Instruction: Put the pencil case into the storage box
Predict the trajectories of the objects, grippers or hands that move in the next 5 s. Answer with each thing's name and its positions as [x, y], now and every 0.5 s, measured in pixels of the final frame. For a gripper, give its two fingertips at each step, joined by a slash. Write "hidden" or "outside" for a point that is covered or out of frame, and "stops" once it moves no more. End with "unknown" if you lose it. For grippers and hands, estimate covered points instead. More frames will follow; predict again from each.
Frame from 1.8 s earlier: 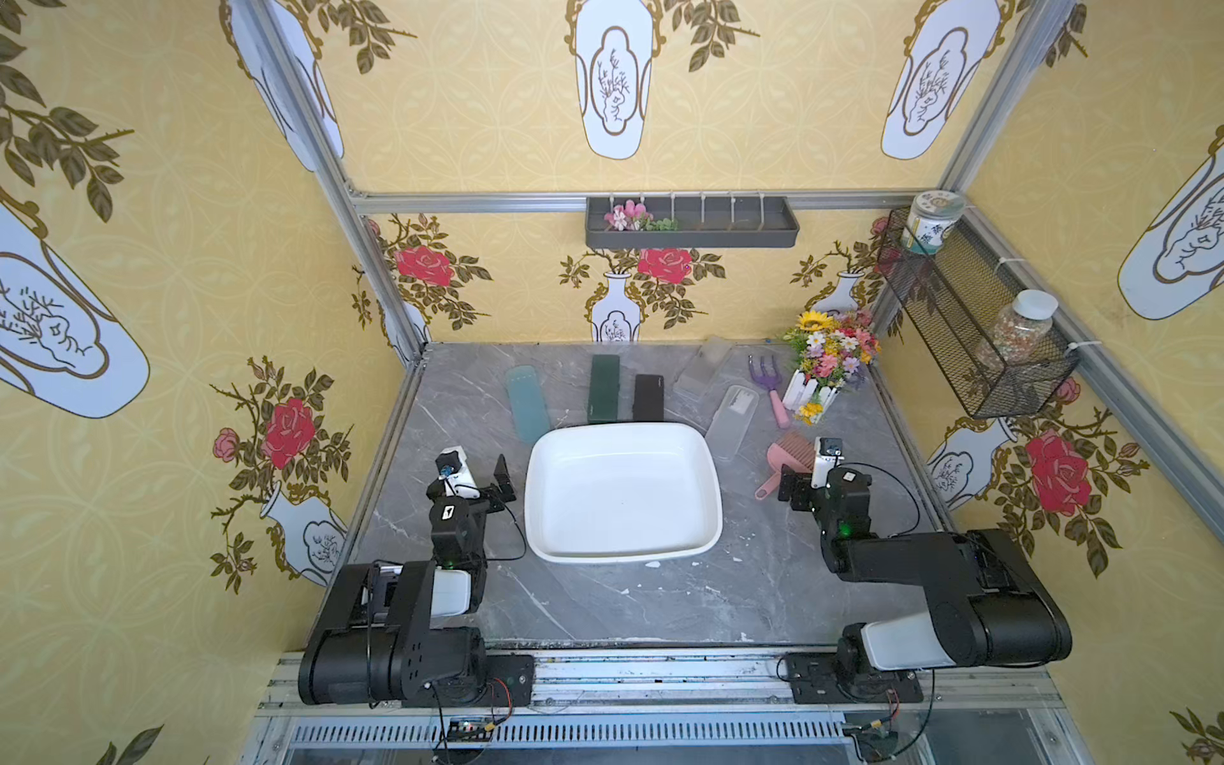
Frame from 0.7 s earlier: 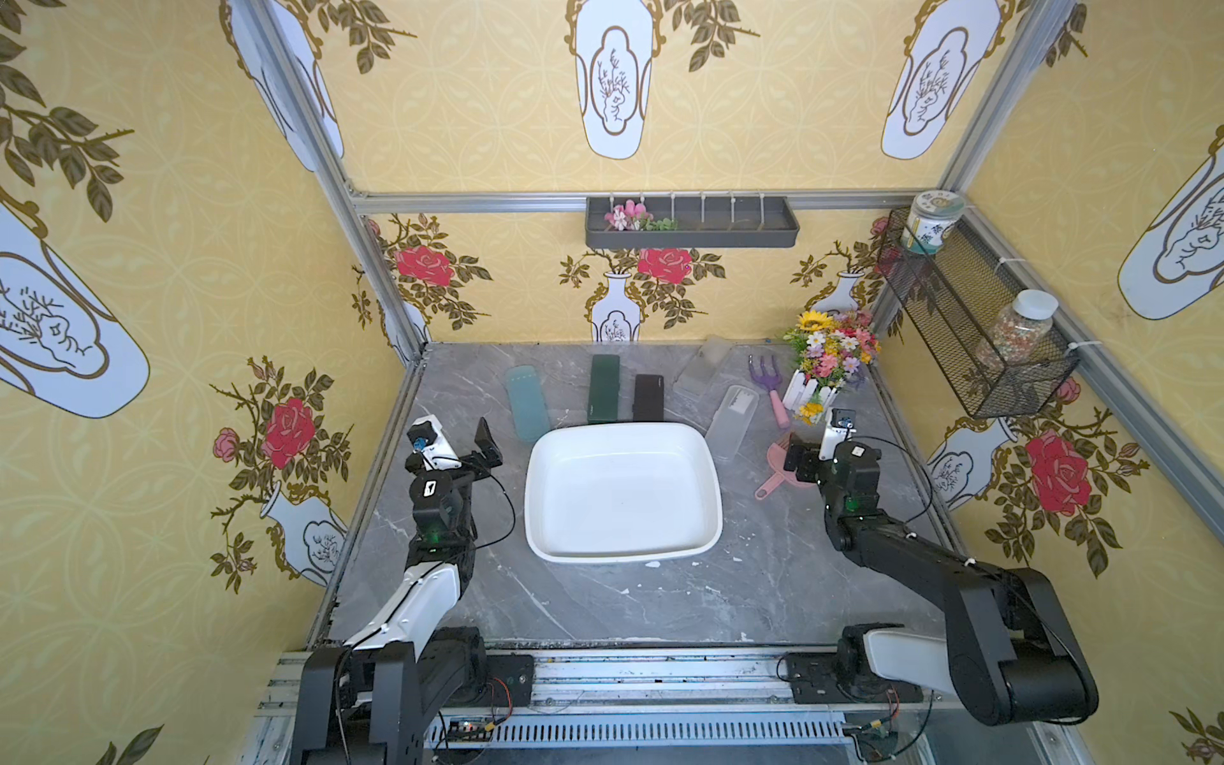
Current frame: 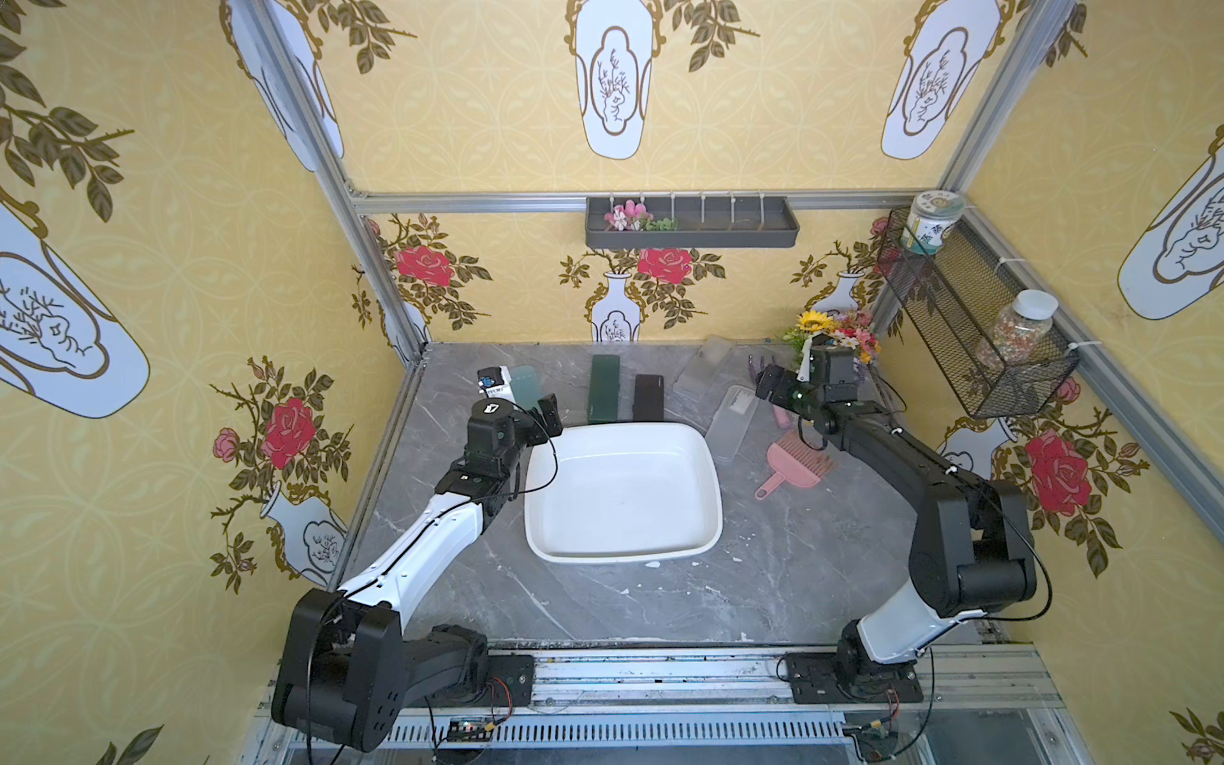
robot's left gripper: [502, 403]/[549, 397] [507, 414]/[554, 408] [506, 418]/[553, 413] stops
robot's right gripper: [757, 376]/[794, 391] [728, 393]/[765, 409] [724, 396]/[762, 412] [718, 409]/[755, 424] [715, 410]/[751, 426] [717, 407]/[753, 421] [718, 408]/[752, 419] stops

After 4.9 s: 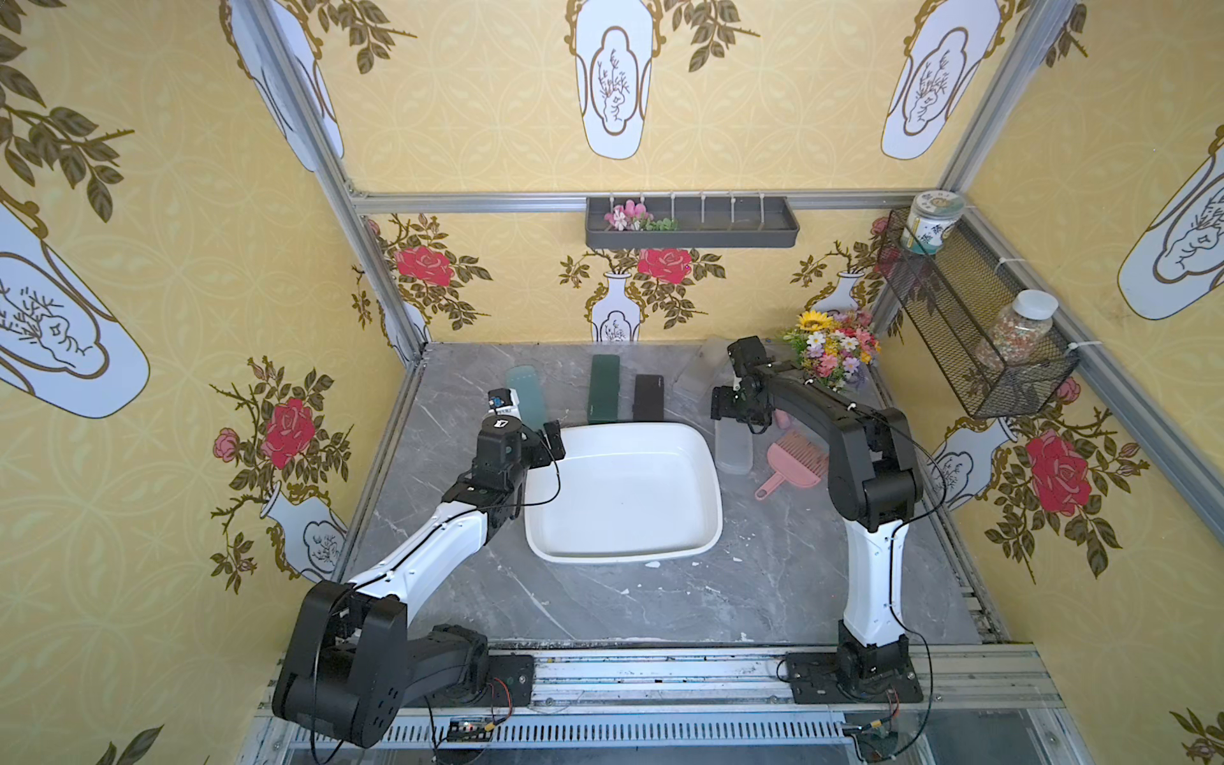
clear frosted pencil case: [734, 428] [713, 446] [691, 463] [678, 482] [671, 494] stops
robot's left gripper: [508, 427]/[554, 423] [507, 427]/[554, 422] [507, 431]/[554, 426] [507, 432]/[554, 427] [508, 432]/[554, 428] [504, 432]/[551, 426] [494, 380]/[538, 369] [508, 390]/[547, 380] [506, 405]/[544, 397] stops
robot's right gripper: [714, 411]/[746, 416] [710, 396]/[744, 400] [668, 429]/[704, 427] [649, 470]/[685, 466] [647, 484]/[682, 479] [644, 485]/[686, 479] [650, 478]/[694, 472] [659, 486]/[703, 479] [654, 490]/[697, 482] stops

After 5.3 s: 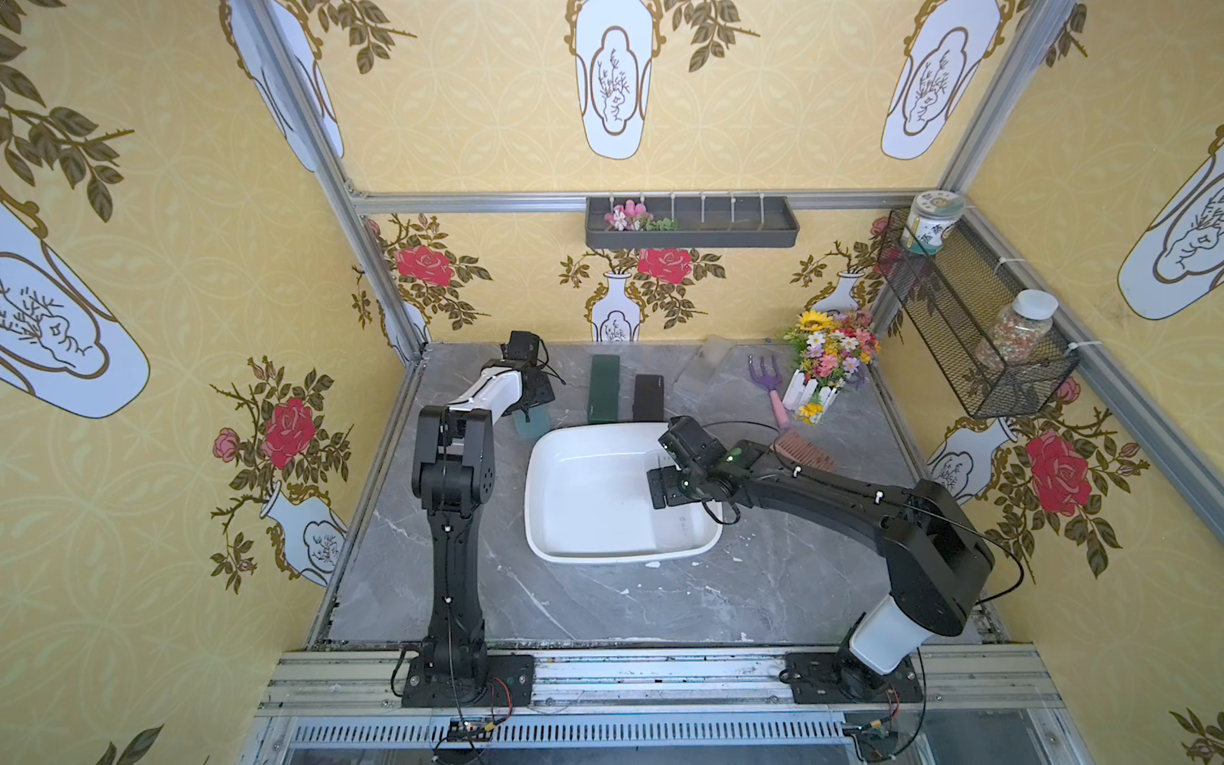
teal pencil case: [532, 402] [530, 392] [532, 382] [548, 391] [581, 419] [616, 470] [627, 497] stops
robot's left gripper: [509, 400]/[539, 394] [505, 390]/[536, 383] [506, 379]/[539, 373] [525, 386]/[560, 382] [561, 414]/[598, 412] [596, 464]/[634, 465] [608, 492]/[645, 492] [610, 491]/[645, 491] [603, 484]/[649, 482] [578, 457]/[626, 453] [556, 458]/[603, 456]
robot's right gripper: [650, 492]/[693, 484] [652, 488]/[696, 480] [657, 491]/[701, 484] [666, 492]/[710, 485] [683, 480]/[727, 476] [689, 483]/[733, 481] [690, 483]/[734, 481] [691, 483]/[734, 481] [693, 482]/[736, 479] [686, 419]/[729, 421] [692, 385]/[730, 395]

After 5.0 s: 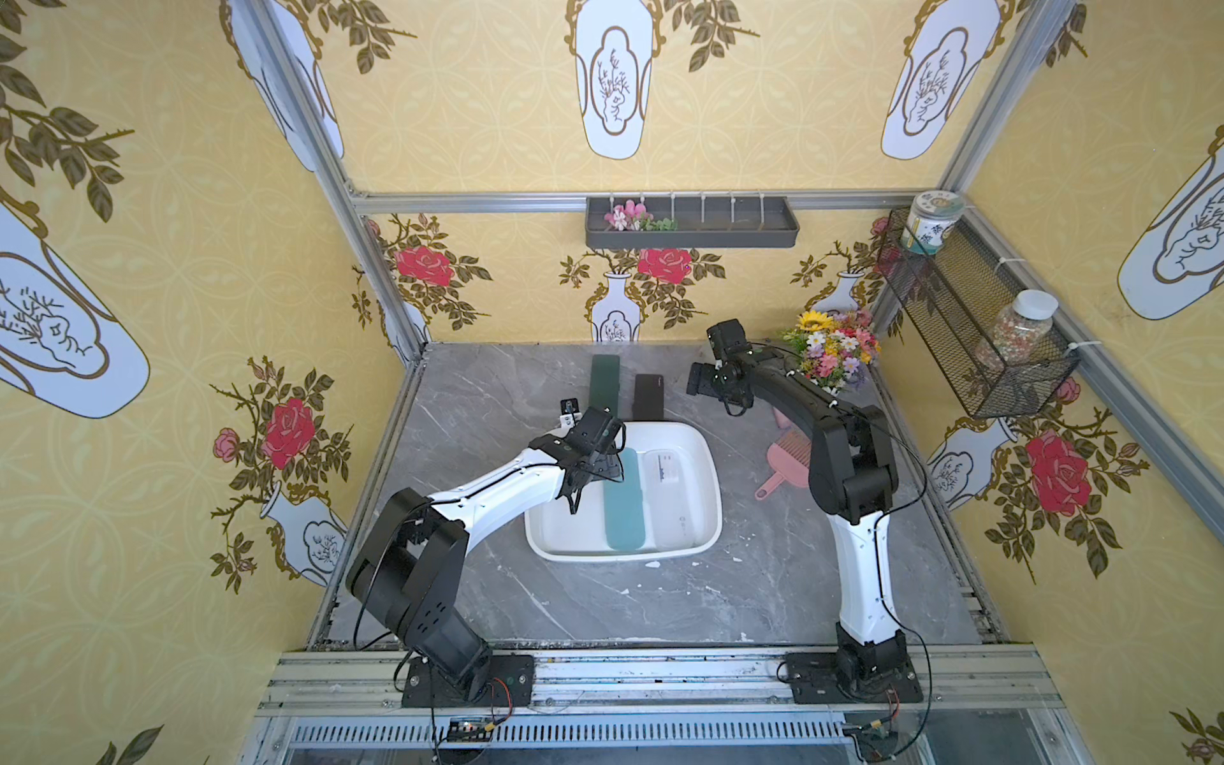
translucent grey pencil case: [702, 367] [702, 367] [702, 367] [700, 367] [700, 367] [699, 367] [705, 367] [711, 367] [719, 369] [727, 374] [730, 378]
robot's right gripper: [692, 385]/[730, 395] [690, 381]/[725, 393] [687, 371]/[721, 384] [664, 355]/[696, 367] [663, 344]/[690, 359] [662, 342]/[686, 359] [682, 376]/[712, 393] [682, 367]/[718, 375] [716, 375]/[756, 377] [723, 386]/[761, 389] [719, 389]/[753, 393]

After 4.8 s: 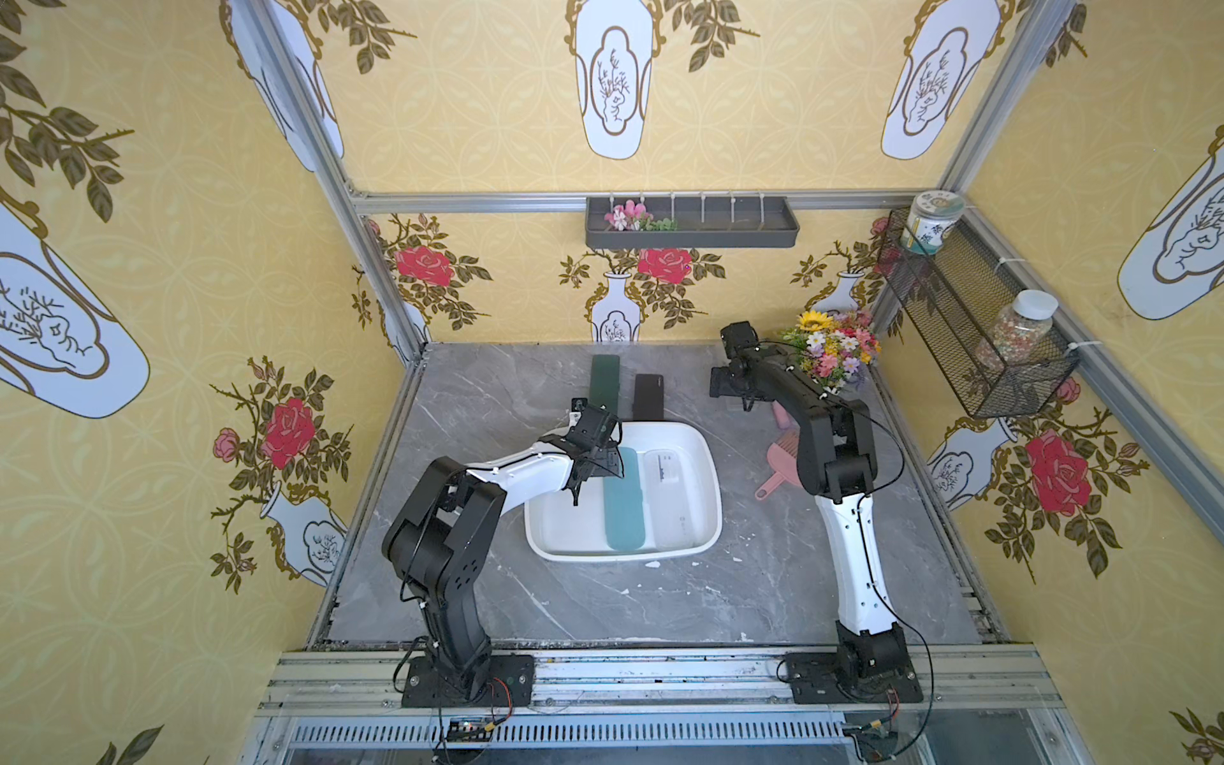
translucent grey pencil case: [729, 375] [733, 383] [734, 405] [737, 434] [739, 444] [740, 444] [740, 444] [746, 442] [749, 427] [707, 442] [654, 463]
robot's left gripper: [560, 451]/[604, 454] [559, 453]/[603, 456] [557, 458]/[601, 460] [556, 466]/[602, 466] [554, 466]/[601, 463] [554, 470]/[600, 468] [552, 473]/[599, 470] [551, 472]/[597, 469] [549, 461]/[597, 457] [507, 454]/[553, 441] [506, 467]/[551, 453]
robot's right gripper: [720, 388]/[759, 391] [722, 394]/[751, 397] [722, 413]/[752, 416] [722, 457]/[759, 459] [721, 449]/[763, 450] [720, 426]/[761, 429] [720, 431]/[754, 433] [726, 433]/[758, 436] [727, 421]/[760, 424] [693, 427]/[729, 426] [625, 457]/[660, 455]

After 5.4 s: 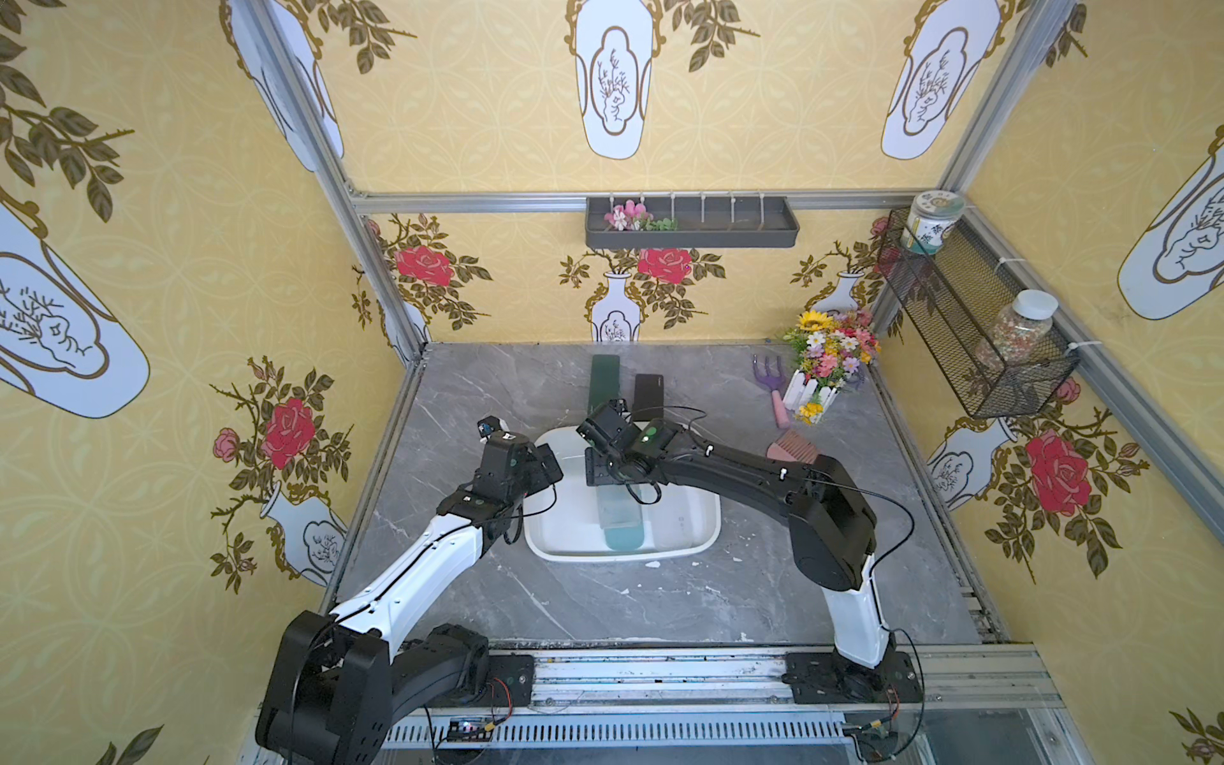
translucent grey pencil case: [616, 478] [596, 490] [583, 499] stops
robot's left gripper: [504, 468]/[550, 453] [502, 468]/[547, 453] [502, 469]/[547, 454] [502, 470]/[547, 454] [505, 449]/[550, 435] [541, 364]/[585, 355] [574, 356]/[614, 353] [580, 371]/[619, 369] [581, 376]/[619, 376] stops
robot's right gripper: [591, 471]/[626, 469] [572, 483]/[607, 481] [561, 489]/[596, 488] [555, 485]/[595, 485] [591, 462]/[635, 463] [662, 430]/[705, 437] [690, 438]/[732, 445] [689, 446]/[730, 452] stops

